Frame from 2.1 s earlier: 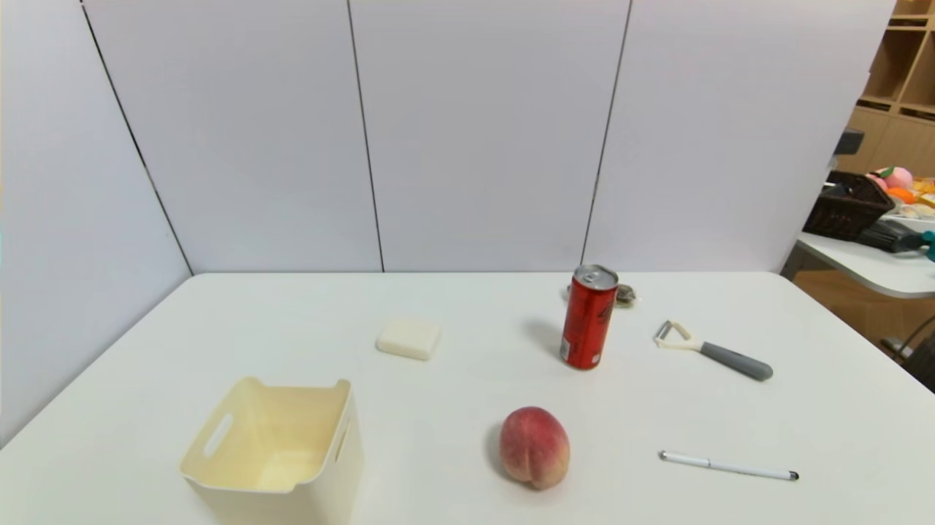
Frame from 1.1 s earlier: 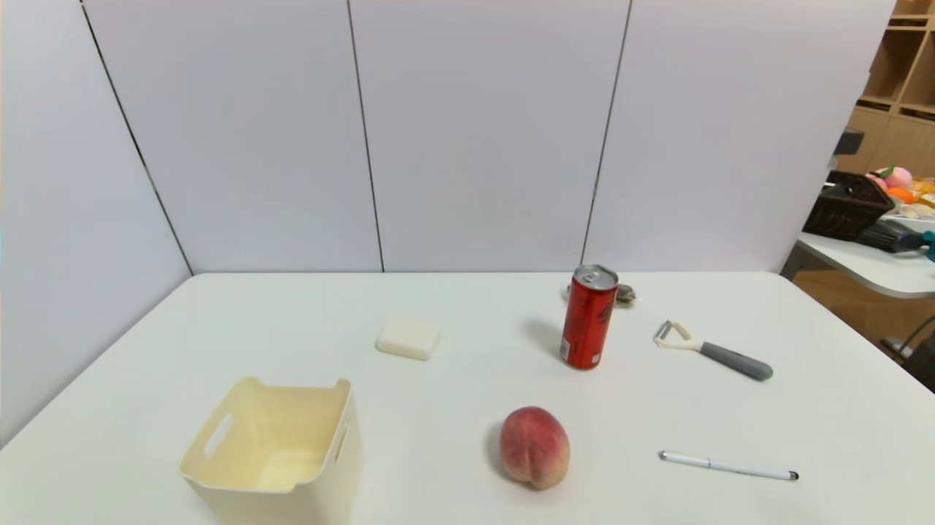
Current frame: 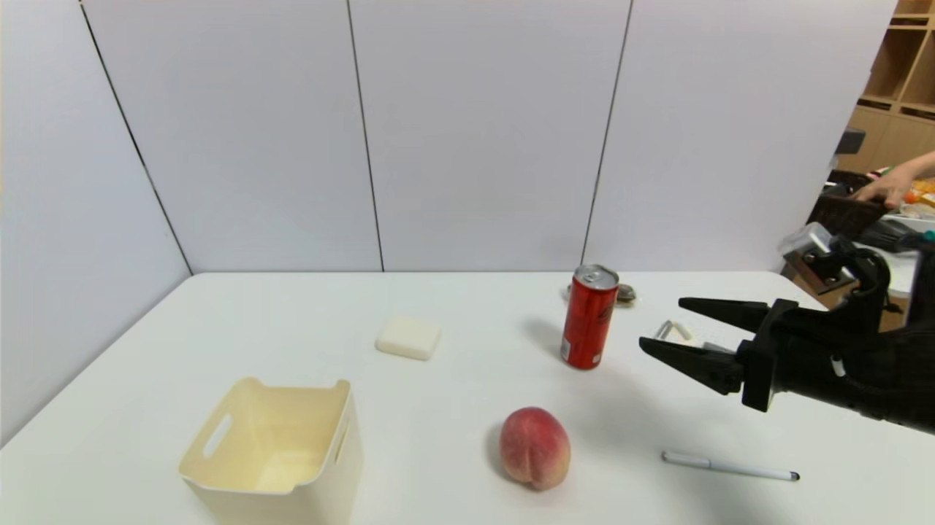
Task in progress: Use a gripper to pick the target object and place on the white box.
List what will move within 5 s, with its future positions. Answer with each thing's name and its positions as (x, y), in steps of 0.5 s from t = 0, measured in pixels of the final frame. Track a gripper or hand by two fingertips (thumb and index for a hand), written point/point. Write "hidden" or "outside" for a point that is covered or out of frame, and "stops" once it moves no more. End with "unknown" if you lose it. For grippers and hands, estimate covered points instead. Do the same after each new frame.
red soda can: (589, 316) (589, 316) (589, 316) (589, 316) (589, 312) (588, 308) (592, 302) (599, 269) (547, 230) (458, 224) (337, 273)
human hand: (890, 206)/(856, 198) outside outside outside outside (901, 181)/(884, 182) outside outside outside outside outside
robot's right gripper: (640, 333)/(680, 296) (605, 328)/(645, 297) (579, 322)/(617, 295) (550, 322)/(586, 297) (541, 322)/(576, 298) (550, 308)/(571, 295) (552, 310)/(572, 294) (565, 272)/(590, 257) (495, 219)/(520, 202) (395, 238)/(421, 212) (239, 284)/(284, 240)

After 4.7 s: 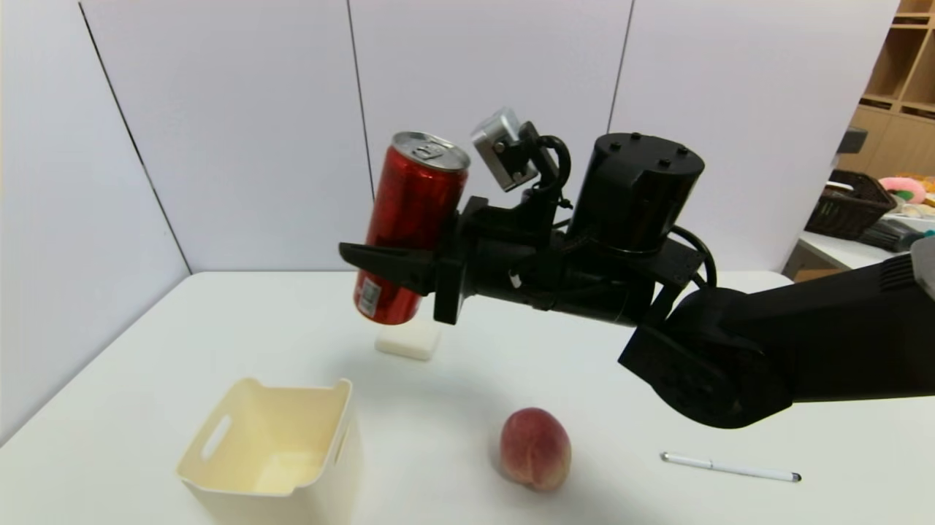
red soda can: (409, 227) (280, 308) (235, 340) (251, 355) (261, 371) (268, 384) (270, 391) (270, 402) (268, 417) (265, 432) (268, 433)
robot's right gripper: (327, 243)/(360, 212) (188, 338)/(239, 284) (147, 373)/(201, 314) (195, 390)/(238, 338) (212, 402)/(251, 352) (214, 409)/(251, 358) (218, 419)/(254, 368) (208, 434)/(245, 380) (194, 457)/(248, 376) (193, 457)/(254, 365) (213, 374)/(285, 288)

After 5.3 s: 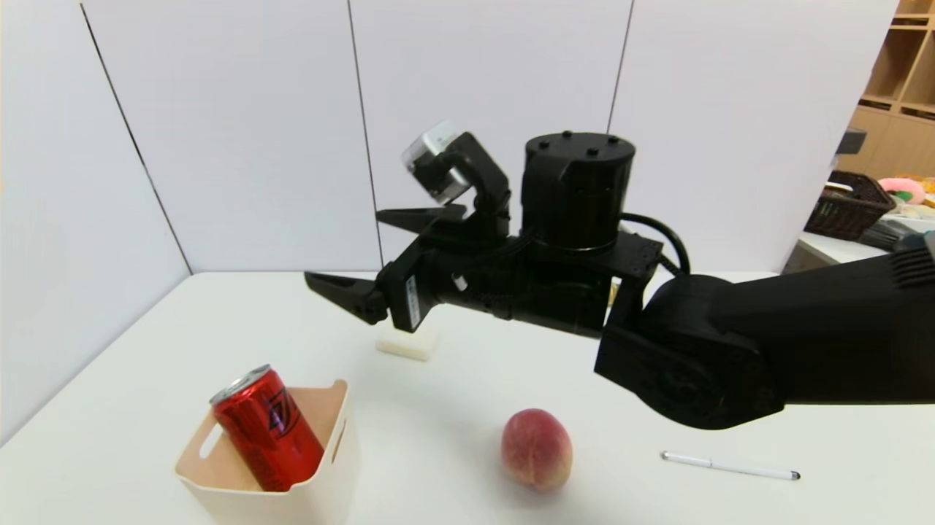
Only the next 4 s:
robot's right gripper: (306, 267)/(375, 211) (497, 223)/(551, 190) (654, 256)/(714, 227) (811, 302)/(893, 269) outside outside outside outside outside

